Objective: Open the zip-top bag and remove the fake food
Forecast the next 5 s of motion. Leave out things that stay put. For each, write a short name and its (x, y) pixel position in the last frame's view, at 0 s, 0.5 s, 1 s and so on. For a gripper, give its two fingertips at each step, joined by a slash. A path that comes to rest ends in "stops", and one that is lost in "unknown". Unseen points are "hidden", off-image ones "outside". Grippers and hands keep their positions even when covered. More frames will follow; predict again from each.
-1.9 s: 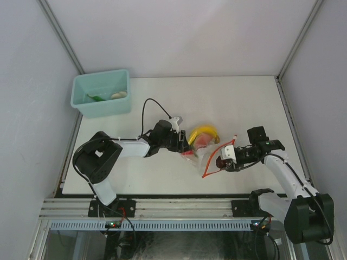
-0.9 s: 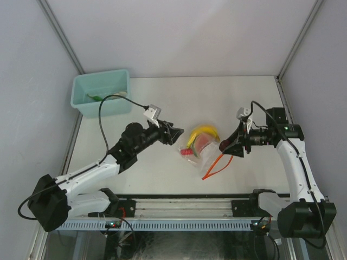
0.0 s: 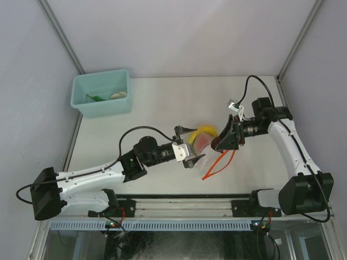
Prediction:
dark red fake fruit: (217, 144) (212, 150) (210, 152) (210, 151) (210, 151) (208, 150) (205, 147) (187, 133) (169, 119) (147, 107) (121, 94)
robot's left gripper: (198, 131)/(205, 153) (209, 141)/(211, 164) (215, 141)/(215, 160) (215, 146)/(215, 159) (215, 146)/(215, 158) (213, 143)/(214, 155) (207, 141)/(210, 153) (189, 128)/(195, 138) (166, 114)/(175, 120) (137, 106)/(145, 106) (119, 97)/(125, 93)
robot's right gripper: (215, 147)/(214, 142) (210, 153)/(208, 148) (209, 157)/(207, 152) (209, 157)/(206, 152) (209, 159)/(206, 150) (211, 158)/(207, 148) (214, 155)/(211, 145) (216, 153)/(213, 142) (217, 152)/(214, 141) (217, 151)/(215, 140) (218, 149)/(216, 139)

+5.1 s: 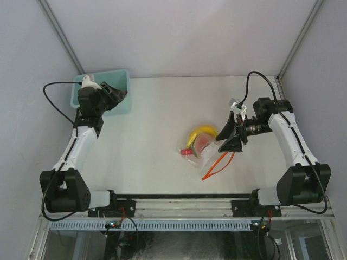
dark red fake fruit: (121, 94) (109, 87) (107, 86) hidden hidden hidden hidden hidden hidden hidden hidden
robot's left gripper: (117, 97)/(123, 92) (107, 91)/(113, 84) (102, 91)/(109, 83) (97, 96)/(109, 83) (100, 91)/(112, 79) (107, 93)/(120, 84) (119, 99)/(132, 93) (131, 106)/(145, 104) (135, 118)/(147, 118) (148, 125)/(159, 126) (156, 127)/(166, 128)
robot's right gripper: (218, 149)/(216, 139) (220, 147)/(219, 137) (221, 146)/(220, 136) (222, 147)/(221, 136) (222, 147)/(222, 136) (223, 147)/(222, 136) (223, 148)/(223, 136) (224, 149)/(224, 136) (225, 152)/(225, 137) (225, 161)/(225, 140) (227, 164)/(225, 148)

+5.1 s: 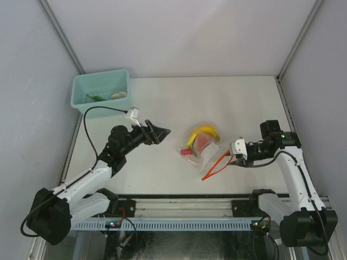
white fake garlic: (205, 153) (205, 153) (205, 153) (205, 153) (205, 153) (205, 152) (205, 152) (205, 153) (211, 154) (217, 156) (220, 157)
red fake chili pepper: (194, 152) (194, 152) (194, 152) (194, 152) (194, 152) (195, 153) (198, 154) (198, 154) stops
robot's left gripper: (159, 129)/(169, 130) (172, 133)/(183, 133) (182, 132)/(193, 133) (188, 131)/(198, 132) (188, 135)/(197, 136) (190, 138)/(196, 139) (192, 140)/(198, 141) (193, 140)/(198, 141) (194, 139)/(197, 139) stops
robot's right gripper: (227, 164)/(225, 156) (224, 166)/(224, 166) (218, 158)/(218, 157) (214, 154)/(214, 153) (212, 156)/(212, 155) (212, 153)/(211, 147) (211, 152)/(211, 145) (212, 152)/(211, 149) (215, 152)/(215, 152) (222, 152)/(222, 151) (222, 156)/(222, 156)

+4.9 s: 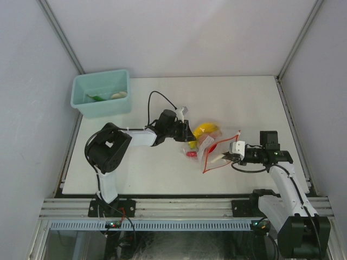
white fake garlic: (220, 158) (220, 157) (220, 144) (217, 134) (216, 129) (213, 132) (213, 132) (211, 132) (196, 125) (163, 110) (131, 96)
robot's left gripper: (192, 139)/(195, 139) (192, 138)/(197, 138) (184, 124)/(191, 124) (180, 110)/(188, 115) (195, 115)/(202, 121) (205, 117)/(213, 120) (211, 118)/(211, 118) (210, 118)/(210, 118) (197, 113)/(197, 113) (168, 104)/(168, 104) (131, 88)/(131, 88)
robot's right gripper: (222, 156)/(222, 155) (222, 155)/(222, 154) (221, 145)/(221, 145) (219, 133)/(219, 133) (217, 127)/(217, 127) (211, 128)/(211, 128) (211, 128)/(211, 128) (211, 127)/(211, 129) (213, 127)/(213, 128) (215, 126)/(215, 127) (216, 125)/(218, 125)

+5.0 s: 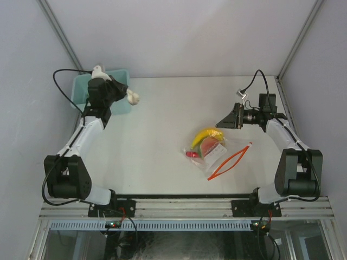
white fake garlic: (132, 97) (114, 90) (102, 86) (102, 92) (102, 96) (102, 96) hidden (102, 96) stops
robot's left gripper: (126, 86)/(126, 86) (99, 76)/(99, 76) (89, 77)/(89, 77) (92, 85)/(92, 85) (87, 94)/(97, 85) (86, 92)/(99, 81) (101, 91)/(115, 83) (114, 102)/(129, 98) (140, 115)/(153, 114) (163, 125)/(176, 126) (180, 129)/(192, 131)
robot's right gripper: (216, 125)/(218, 125) (217, 126)/(219, 126) (217, 126)/(220, 126) (217, 128)/(219, 128) (217, 127)/(220, 128) (218, 129)/(222, 127) (223, 136)/(226, 130) (227, 153)/(227, 141) (230, 167)/(229, 157) (230, 168)/(230, 166) (227, 162)/(227, 162)

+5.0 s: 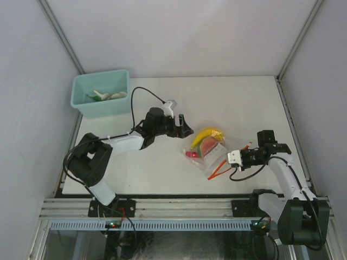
clear zip-top bag with orange zipper: (214, 151) (213, 150) (212, 148) (211, 147) (213, 146) (214, 146) (216, 145) (217, 145) (217, 143) (214, 143) (211, 143)
fake watermelon slice: (209, 147) (208, 147) (208, 147) (209, 146) (212, 146) (214, 145) (216, 145) (218, 146) (219, 146) (224, 148) (226, 145)
red fake chili pepper: (199, 154) (198, 154) (199, 155) (200, 155) (203, 156) (206, 157) (208, 158) (209, 158) (207, 156) (204, 154) (201, 153)
robot's left gripper: (181, 129)/(193, 132) (190, 133)/(198, 135) (194, 136)/(199, 137) (196, 136)/(199, 137) (198, 139)/(201, 140) (200, 141)/(203, 141) (203, 142)/(206, 143) (203, 142)/(205, 143) (199, 141)/(201, 141) (193, 139)/(196, 139) (190, 137)/(193, 138)
robot's right gripper: (227, 162)/(227, 161) (222, 158)/(222, 156) (219, 156)/(218, 151) (214, 154)/(213, 150) (212, 153)/(210, 148) (212, 151)/(209, 142) (211, 148)/(209, 141) (212, 145)/(211, 144) (216, 146)/(216, 144) (222, 151)/(221, 148) (224, 145)/(224, 142)

